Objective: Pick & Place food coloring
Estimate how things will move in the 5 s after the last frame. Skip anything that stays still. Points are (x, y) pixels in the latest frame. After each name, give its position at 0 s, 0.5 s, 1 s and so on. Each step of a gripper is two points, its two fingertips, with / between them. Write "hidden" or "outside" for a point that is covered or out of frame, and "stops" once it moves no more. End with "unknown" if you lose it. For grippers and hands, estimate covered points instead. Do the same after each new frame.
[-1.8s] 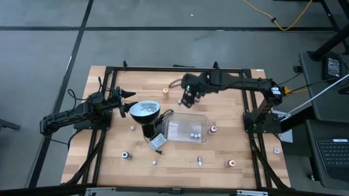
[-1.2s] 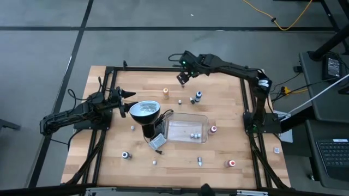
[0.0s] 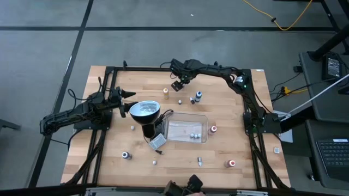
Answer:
robot's right gripper: (179, 86)/(186, 81) (180, 87)/(185, 83) (182, 86)/(184, 84) (185, 84)/(186, 83) (184, 91)/(184, 90) (190, 109)/(191, 107) (188, 128)/(189, 125) (189, 131)/(190, 129) (188, 134)/(188, 132) stops

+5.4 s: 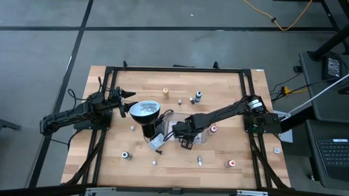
robot's right gripper: (188, 137)/(189, 133) (187, 131)/(188, 126) (184, 125)/(188, 116) (178, 101)/(184, 92) (177, 93)/(184, 86) (177, 99)/(182, 92) (177, 104)/(181, 96) (177, 106)/(182, 98) (178, 105)/(182, 98) (179, 102)/(181, 100) (180, 102)/(181, 100)

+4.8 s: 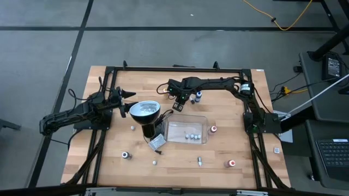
robot's right gripper: (180, 102)/(180, 100) (181, 99)/(181, 97) (182, 96)/(183, 95) (183, 112)/(184, 110) (183, 128)/(184, 126) (182, 135)/(182, 133) (182, 137)/(183, 135) (183, 136)/(183, 134) (183, 137)/(183, 134) (183, 138)/(184, 136) (183, 140)/(184, 134)

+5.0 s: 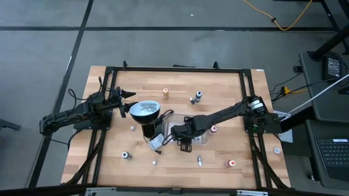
robot's right gripper: (183, 140)/(184, 134) (183, 139)/(184, 132) (187, 120)/(189, 114) (191, 101)/(199, 94) (194, 90)/(203, 85) (196, 96)/(205, 91) (194, 96)/(202, 92) (197, 95)/(201, 93) (197, 94)/(201, 92) (194, 96)/(198, 94) (196, 115)/(199, 112)

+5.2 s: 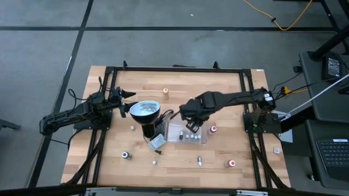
robot's right gripper: (198, 120)/(201, 117) (198, 125)/(201, 122) (197, 124)/(200, 120) (197, 125)/(202, 119) (206, 125)/(213, 119) (219, 131)/(223, 124) (219, 133)/(219, 124) (215, 133)/(215, 125) (213, 133)/(213, 125) (213, 131)/(214, 127) (222, 128)/(222, 123)

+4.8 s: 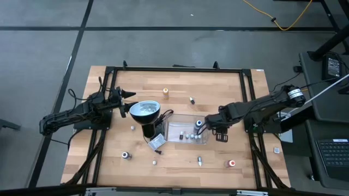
robot's right gripper: (219, 130)/(219, 126) (220, 124)/(221, 120) (196, 122)/(196, 117) (187, 126)/(187, 121) (184, 126)/(185, 122) (188, 126)/(189, 122) (190, 127)/(191, 122) (192, 127)/(193, 123) (193, 120)/(195, 115) (206, 122)/(210, 117) (220, 144)/(227, 138)

